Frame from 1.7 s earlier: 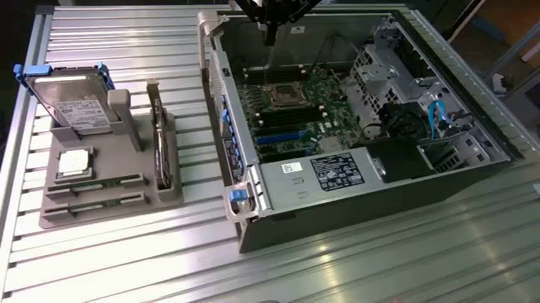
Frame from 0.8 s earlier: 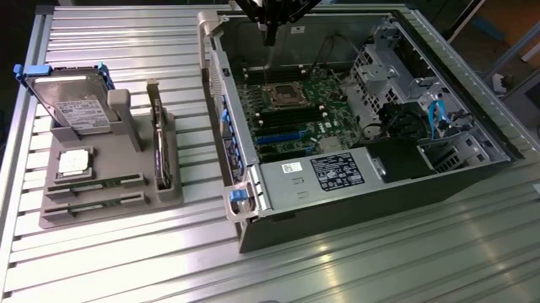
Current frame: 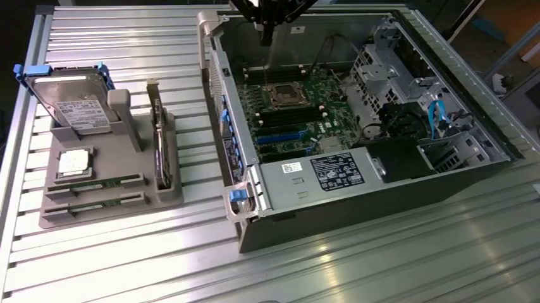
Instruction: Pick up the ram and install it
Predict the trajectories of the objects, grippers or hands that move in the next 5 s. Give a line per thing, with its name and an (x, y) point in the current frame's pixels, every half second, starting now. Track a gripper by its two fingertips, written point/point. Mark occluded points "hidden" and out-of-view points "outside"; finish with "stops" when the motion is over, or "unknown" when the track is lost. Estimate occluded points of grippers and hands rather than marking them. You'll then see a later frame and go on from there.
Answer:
gripper: (266, 39)/(266, 39) (261, 40)/(260, 40) (255, 40)/(254, 40) (248, 40)/(248, 40) (241, 41)/(241, 41) (234, 41)/(234, 41) (227, 42)/(227, 42) (218, 42)/(217, 42) (211, 42)/(211, 42) (202, 43)/(202, 43) (195, 43)/(195, 43)

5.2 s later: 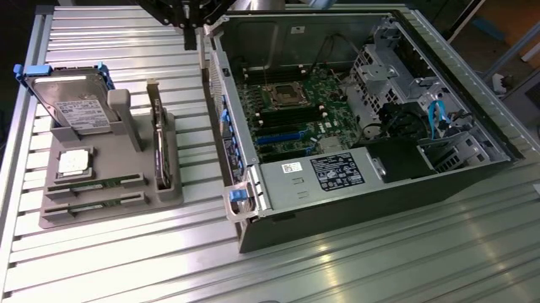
gripper: (193, 43)/(193, 43) (182, 44)/(182, 44) (175, 45)/(175, 45) (167, 45)/(167, 45) (160, 45)/(159, 45) (154, 46)/(153, 46) (145, 46)/(144, 46) (133, 47)/(133, 47) (122, 48)/(122, 48) (112, 48)/(112, 48) (103, 49)/(103, 49)

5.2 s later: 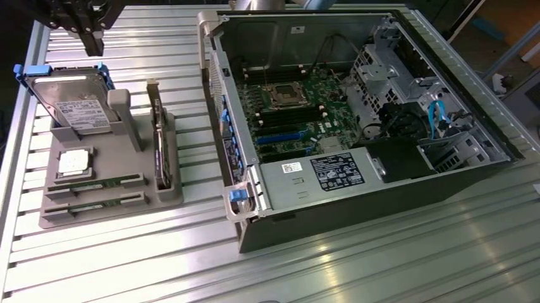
gripper: (99, 49)/(98, 49) (87, 50)/(86, 50) (79, 50)/(78, 50) (78, 50)/(77, 50) (78, 50)/(77, 50) (78, 51)/(77, 51) (77, 56)/(77, 56) (77, 62)/(76, 62) (76, 70)/(75, 70) (75, 77)/(74, 77) (74, 83)/(73, 83)

